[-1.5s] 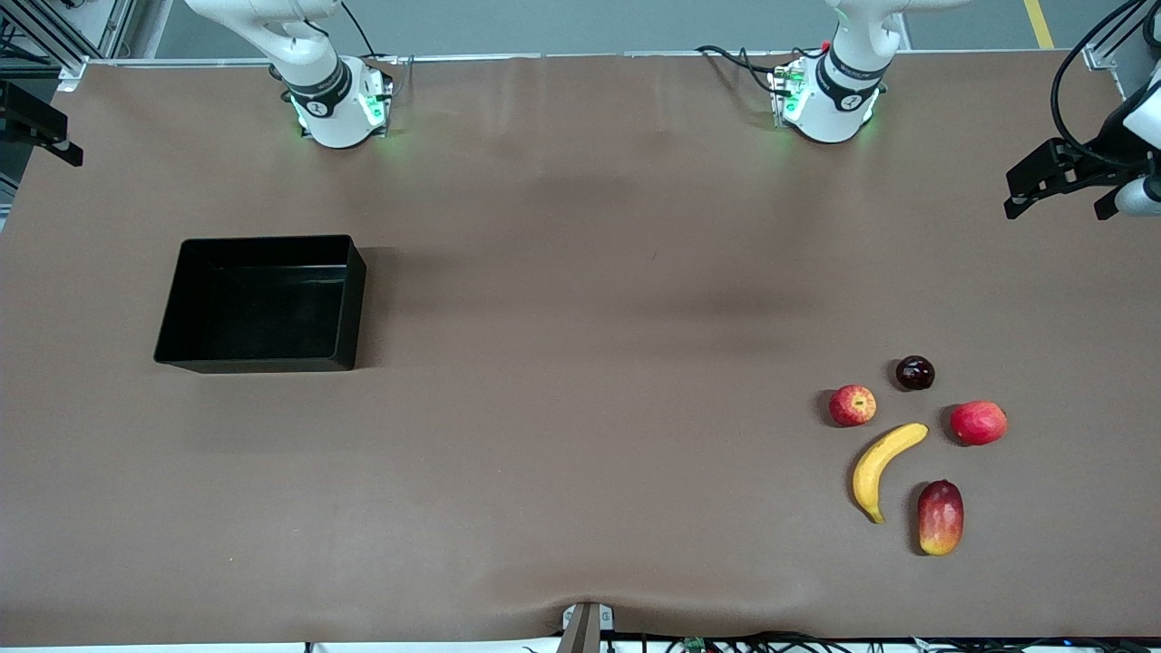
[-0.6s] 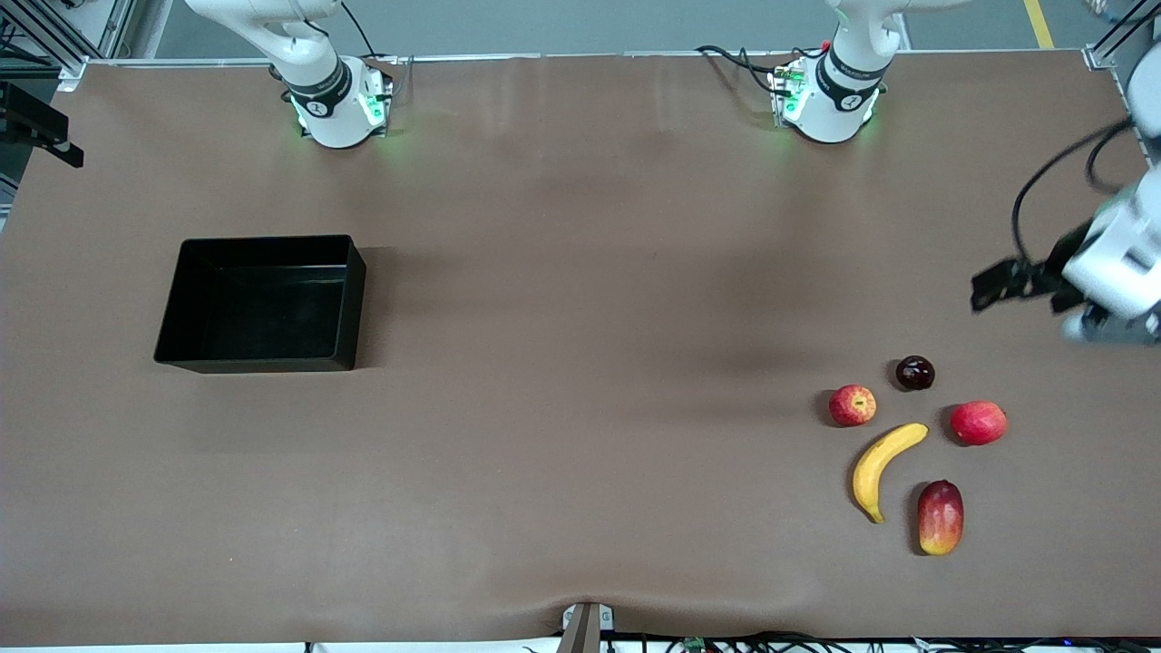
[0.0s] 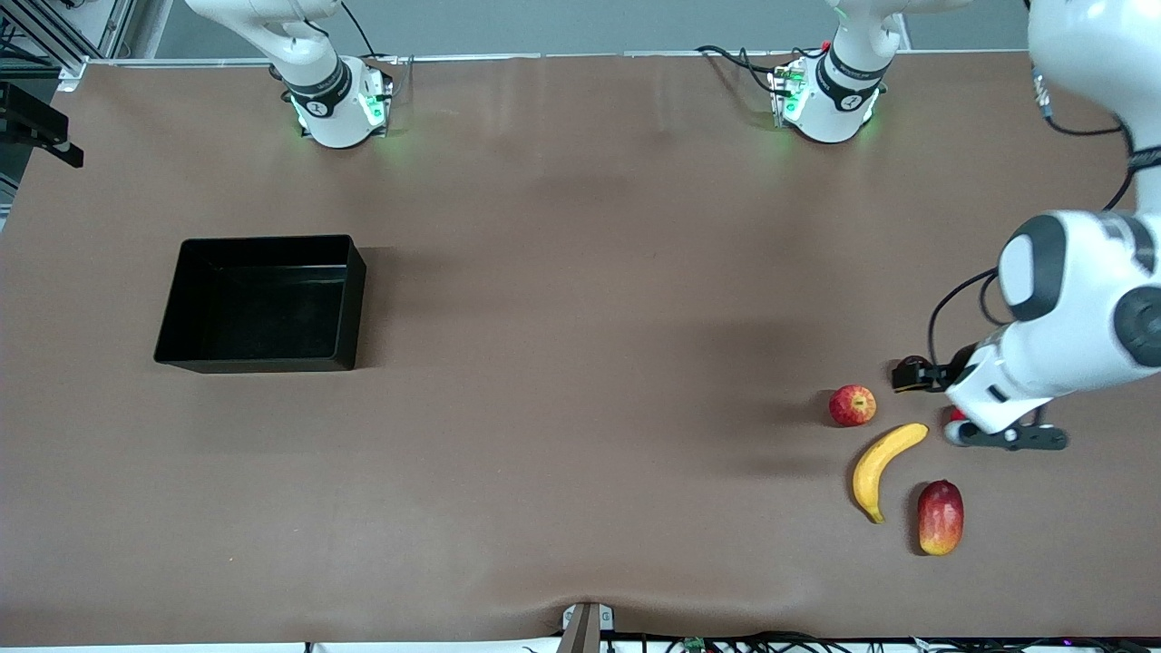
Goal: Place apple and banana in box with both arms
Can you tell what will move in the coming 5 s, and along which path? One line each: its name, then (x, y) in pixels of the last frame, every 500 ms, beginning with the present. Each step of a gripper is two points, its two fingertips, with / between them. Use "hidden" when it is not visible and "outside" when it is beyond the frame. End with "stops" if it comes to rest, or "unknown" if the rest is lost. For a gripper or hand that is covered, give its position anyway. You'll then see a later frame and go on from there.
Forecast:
red-yellow apple: (853, 404) (853, 404) (853, 404) (851, 404) (863, 400) (843, 382) (820, 371) (820, 368) (823, 370) (834, 373) (841, 372)
robot's left gripper: (900, 387)/(960, 390) (864, 406)/(917, 407) (836, 410)/(885, 406) (833, 409)/(867, 405) (847, 405)/(882, 402) (827, 383)/(866, 379) (797, 376)/(836, 370) (801, 370)/(841, 365) (805, 374)/(845, 368) (815, 378)/(855, 371) (821, 378)/(861, 371)
robot's right gripper: outside/(79, 160) outside/(78, 161) outside/(79, 162) outside/(79, 162) outside/(79, 163) (11, 187)/(90, 176) (63, 257)/(131, 249) (127, 253)/(182, 243) (117, 254)/(166, 247) (113, 279)/(163, 268) (144, 287)/(192, 278)

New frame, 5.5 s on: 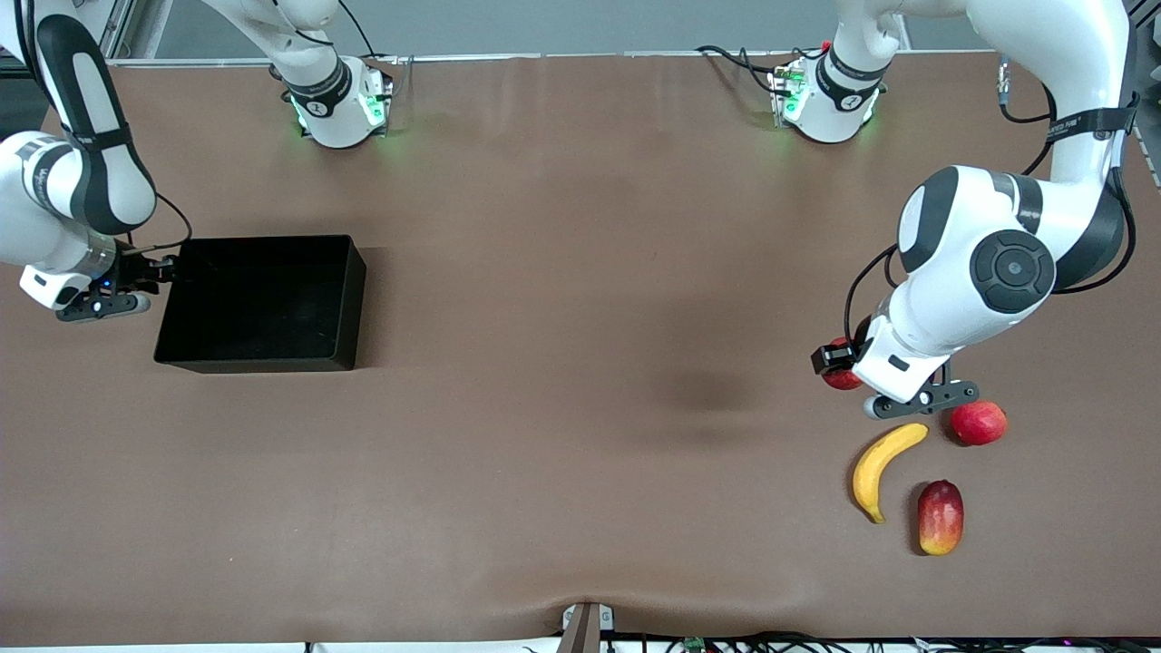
black box: (261, 303) (261, 294) (305, 276) (401, 279) (553, 290) (625, 316) (646, 316) stops
red-yellow apple: (844, 365) (844, 361) (844, 361) (844, 362) (849, 364) (848, 363) (834, 361) (793, 354) (746, 346) hidden hidden
robot's left gripper: (824, 369)/(864, 362) (824, 367)/(864, 359) (824, 367)/(864, 359) (824, 367)/(865, 360) (828, 371)/(869, 363) (829, 368)/(870, 360) (818, 367)/(859, 360) (783, 363)/(823, 352) (697, 348)/(735, 339) (664, 320)/(699, 315) (663, 306)/(696, 302)
robot's right gripper: (155, 288)/(191, 282) (182, 286)/(184, 285) (218, 271)/(221, 271) (311, 282)/(314, 281) (460, 279)/(463, 279) (533, 297)/(536, 297) (553, 294)/(565, 294) (532, 300)/(578, 305) (411, 296)/(467, 304) (267, 314)/(326, 325) (181, 291)/(241, 295)

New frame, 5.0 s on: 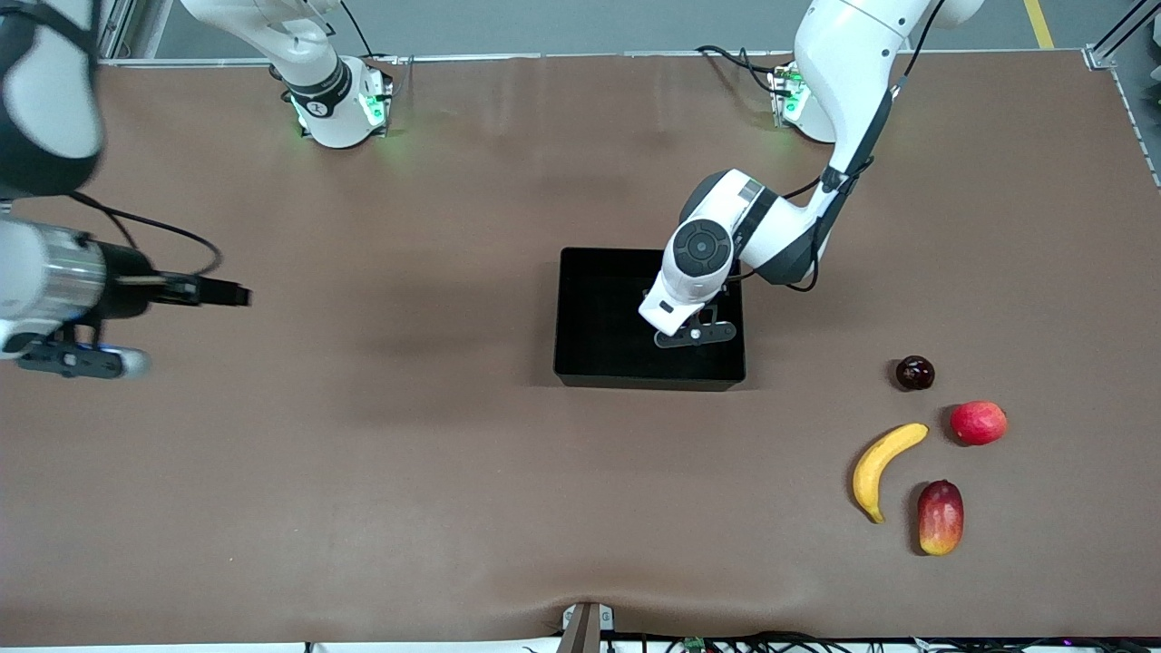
yellow banana: (882, 468) (882, 468) (882, 468) (882, 468) (882, 468) (882, 469) (882, 471) (881, 474) (865, 477) (759, 404) (642, 324)
robot's left gripper: (663, 307)/(696, 303) (668, 298)/(701, 295) (658, 303)/(706, 298) (733, 336)/(791, 329) (829, 405)/(887, 410) (850, 439)/(904, 457) (853, 447)/(897, 467) (871, 459)/(890, 468) (853, 456)/(873, 467) (739, 387)/(761, 392) (620, 314)/(640, 315)
robot's right gripper: (189, 294)/(249, 299) (116, 265)/(177, 269) (81, 253)/(150, 257) (45, 246)/(118, 253) (59, 201)/(132, 203) (14, 196)/(94, 199) stops

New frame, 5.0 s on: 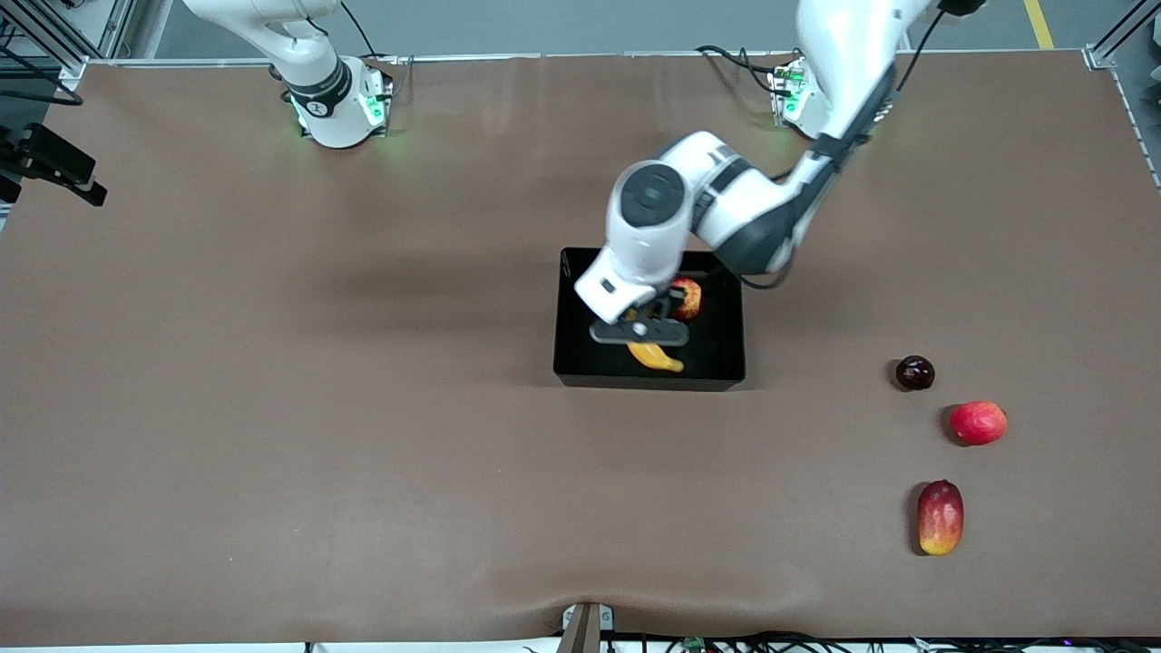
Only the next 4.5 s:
yellow banana: (644, 325) (623, 316) stops
robot's left gripper: (625, 318)/(645, 318) (600, 307)/(618, 307) (593, 321)/(611, 320) (592, 330)/(626, 329) (676, 359)/(735, 344) (795, 357)/(860, 332) (907, 325)/(981, 308) (970, 243)/(1049, 239) (965, 196)/(1045, 193) (967, 189)/(1047, 186)

